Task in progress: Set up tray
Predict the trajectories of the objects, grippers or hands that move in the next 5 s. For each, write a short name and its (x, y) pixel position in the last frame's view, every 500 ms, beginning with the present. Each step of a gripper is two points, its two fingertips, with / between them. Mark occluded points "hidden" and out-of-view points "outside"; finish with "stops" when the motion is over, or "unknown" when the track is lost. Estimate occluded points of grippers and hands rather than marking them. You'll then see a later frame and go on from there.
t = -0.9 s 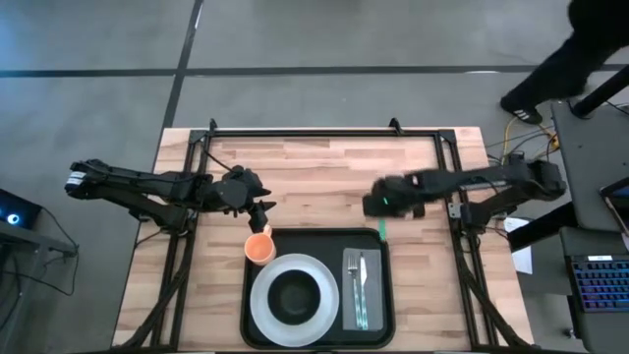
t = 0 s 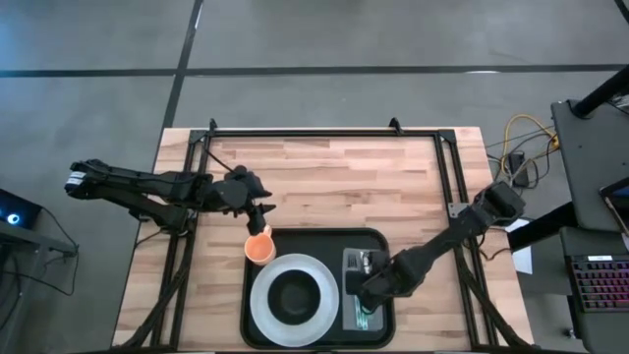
robot's left gripper: (272, 195)/(276, 205) (273, 199)/(276, 209) (273, 201)/(276, 211) (273, 200)/(274, 211) (257, 191)/(257, 203) (244, 204)/(239, 214) (218, 193)/(213, 203) (218, 180)/(217, 190) (220, 182)/(220, 191) (224, 189)/(225, 198) (230, 193)/(232, 202)
robot's right gripper: (366, 290)/(368, 290) (370, 294)/(373, 294) (366, 296)/(373, 297) (376, 271)/(384, 266) (365, 232)/(368, 228) (351, 222)/(349, 217) (385, 201)/(384, 196) (388, 203)/(387, 199) (386, 198)/(387, 193) stops

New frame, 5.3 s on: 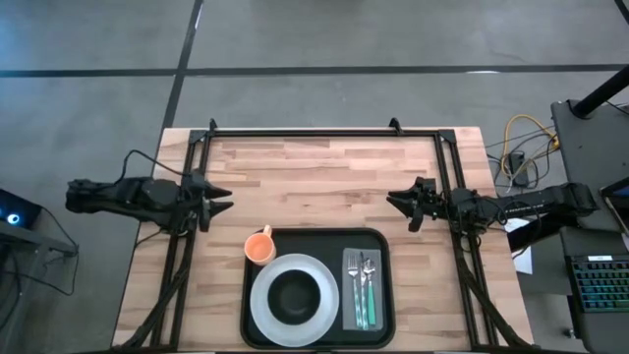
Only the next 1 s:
robot's left gripper: (235, 196)/(237, 205) (241, 202)/(244, 211) (245, 207)/(248, 216)

